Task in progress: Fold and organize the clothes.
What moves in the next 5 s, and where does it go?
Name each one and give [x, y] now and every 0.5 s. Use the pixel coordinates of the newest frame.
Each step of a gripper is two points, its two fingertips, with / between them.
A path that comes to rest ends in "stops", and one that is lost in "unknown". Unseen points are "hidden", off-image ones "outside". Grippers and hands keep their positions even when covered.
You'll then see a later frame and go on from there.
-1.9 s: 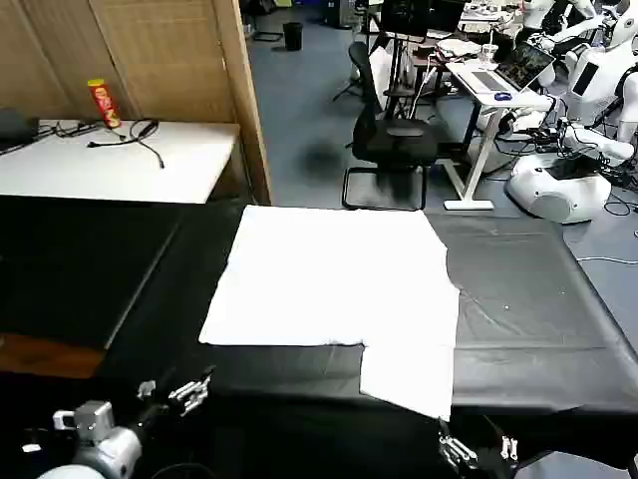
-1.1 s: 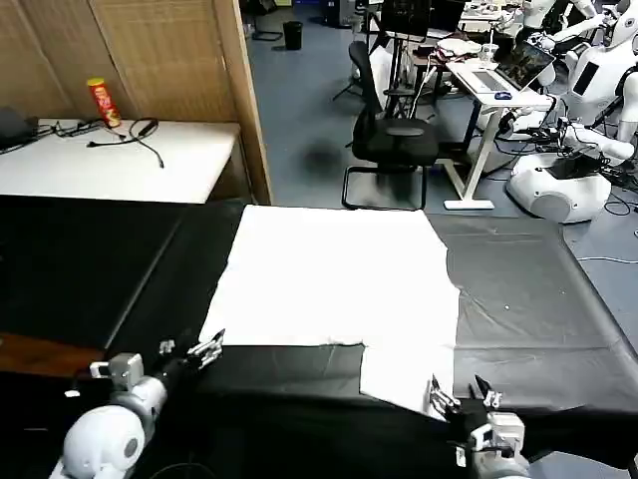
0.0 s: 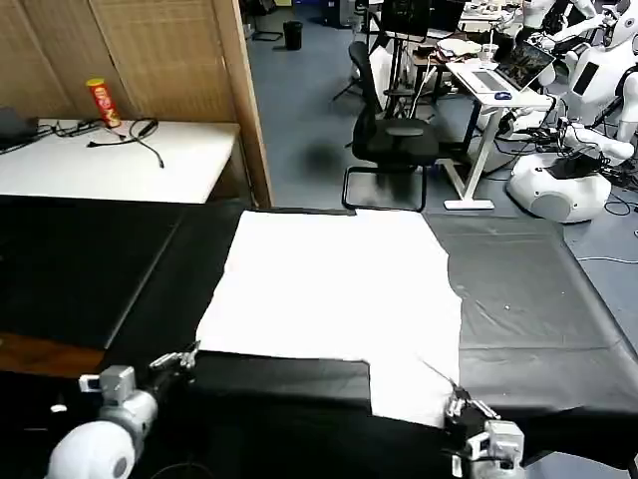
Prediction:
white T-shirt: [343, 300] [341, 306] [338, 284] [337, 274] [337, 270] [337, 271] [337, 271] [337, 271] [336, 278] [336, 300] [334, 317]
robot's left gripper: [205, 341]/[205, 341] [197, 335]/[197, 335] [204, 300]/[204, 300] [202, 296]/[202, 296] [208, 287]/[208, 287] [200, 287]/[231, 285] [203, 312]/[234, 311] [209, 318]/[225, 317] [214, 320]/[214, 320] [204, 342]/[204, 342] [169, 376]/[206, 382]
robot's right gripper: [463, 389]/[463, 389] [448, 339]/[448, 339] [431, 291]/[431, 291] [433, 282]/[433, 282] [434, 270]/[434, 270] [425, 289]/[457, 285] [441, 315]/[469, 311] [446, 327]/[451, 326] [460, 338]/[461, 338] [475, 369]/[475, 369] [451, 398]/[490, 391]

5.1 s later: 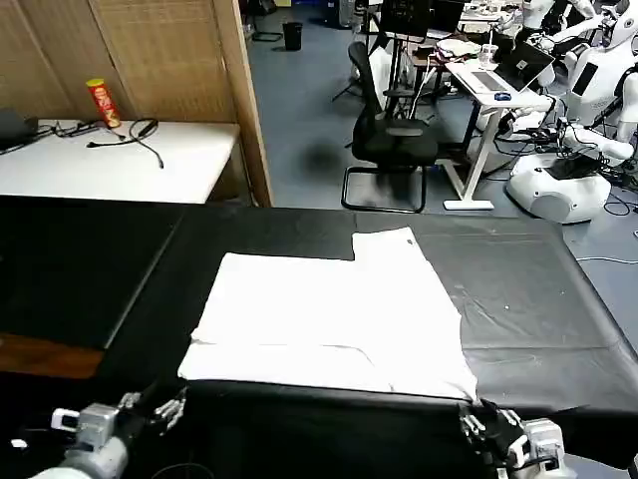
white T-shirt: [333, 319] [333, 319] [333, 319] [333, 319] [333, 319] [332, 319] [331, 319] [329, 335] [329, 343] stops
robot's left gripper: [163, 383]/[200, 388] [172, 308]/[208, 311] [205, 258]/[234, 258] [220, 247]/[246, 247] [234, 253]/[240, 252] [236, 253]/[236, 253] [229, 244]/[229, 244] [213, 271]/[213, 271] [205, 310]/[205, 310] [185, 332]/[218, 342] [182, 293]/[214, 296]
robot's right gripper: [452, 392]/[491, 385] [443, 279]/[479, 275] [420, 243]/[449, 240] [416, 242]/[444, 241] [413, 246]/[433, 246] [423, 239]/[423, 239] [438, 240]/[438, 240] [448, 285]/[448, 285] [452, 323]/[452, 323] [442, 337]/[476, 327] [445, 292]/[479, 290]

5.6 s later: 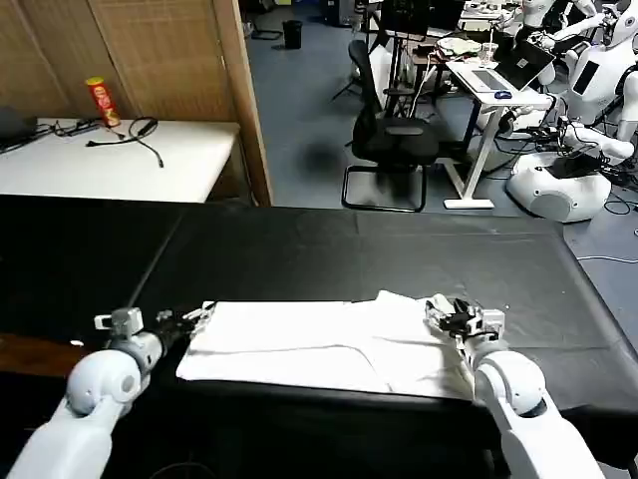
white T-shirt: [327, 344] [327, 336] [327, 327] [327, 327] [327, 327] [309, 325] [279, 322] [273, 321] [296, 322] [305, 324] [305, 324]
robot's left gripper: [203, 302]/[207, 302] [213, 304]/[213, 304] [203, 281]/[232, 280] [188, 274]/[218, 273] [201, 304]/[226, 303] [219, 314]/[219, 314] [174, 300]/[174, 300] [181, 301]/[181, 301] [299, 302]/[299, 302] [328, 305]/[358, 309] [332, 301]/[360, 299]
robot's right gripper: [433, 295]/[452, 294] [446, 294]/[447, 294] [423, 286]/[454, 285] [435, 282]/[468, 280] [438, 280]/[473, 277] [438, 278]/[474, 275] [441, 277]/[477, 275] [442, 285]/[478, 283] [447, 289]/[483, 288] [444, 291]/[479, 289] [390, 297]/[423, 289]

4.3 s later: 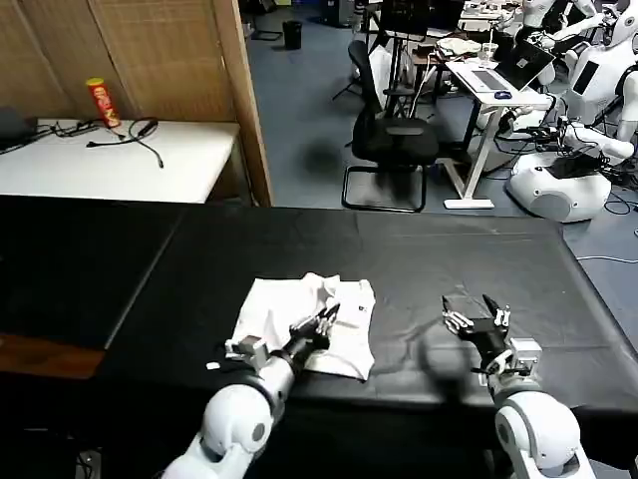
white T-shirt: [305, 323] [305, 324] [305, 324] [305, 324] [300, 324] [277, 320] [219, 307] [152, 285] [212, 298] [236, 308] [240, 310]
robot's left gripper: [337, 305]/[337, 305] [340, 311]/[369, 311] [270, 286]/[300, 289] [239, 295]/[268, 296] [243, 303]/[260, 300] [253, 307]/[253, 307] [193, 287]/[193, 287] [138, 246]/[138, 246] [244, 282]/[274, 286] [260, 272]/[293, 278] [242, 279]/[276, 284]
robot's right gripper: [446, 291]/[482, 290] [424, 292]/[458, 288] [353, 307]/[384, 294] [356, 301]/[389, 293] [370, 288]/[404, 282] [371, 283]/[406, 279] [381, 282]/[415, 279] [376, 286]/[410, 283] [372, 300]/[405, 296] [337, 313]/[369, 310] [298, 319]/[318, 316]

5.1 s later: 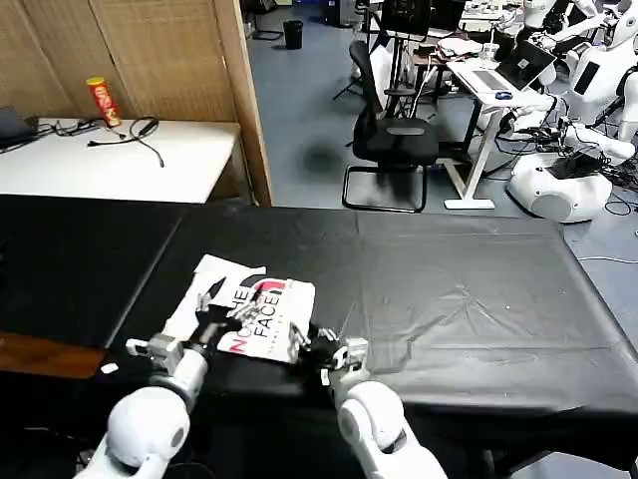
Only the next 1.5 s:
white T-shirt: [240, 310] [286, 312] [294, 312] [302, 312]
robot's left gripper: [238, 280]/[273, 285] [220, 278]/[255, 282] [209, 287]/[244, 291] [211, 313]/[246, 317]
robot's right gripper: [298, 319]/[307, 317] [333, 308]/[333, 308] [369, 306]/[402, 301] [394, 331]/[432, 325]

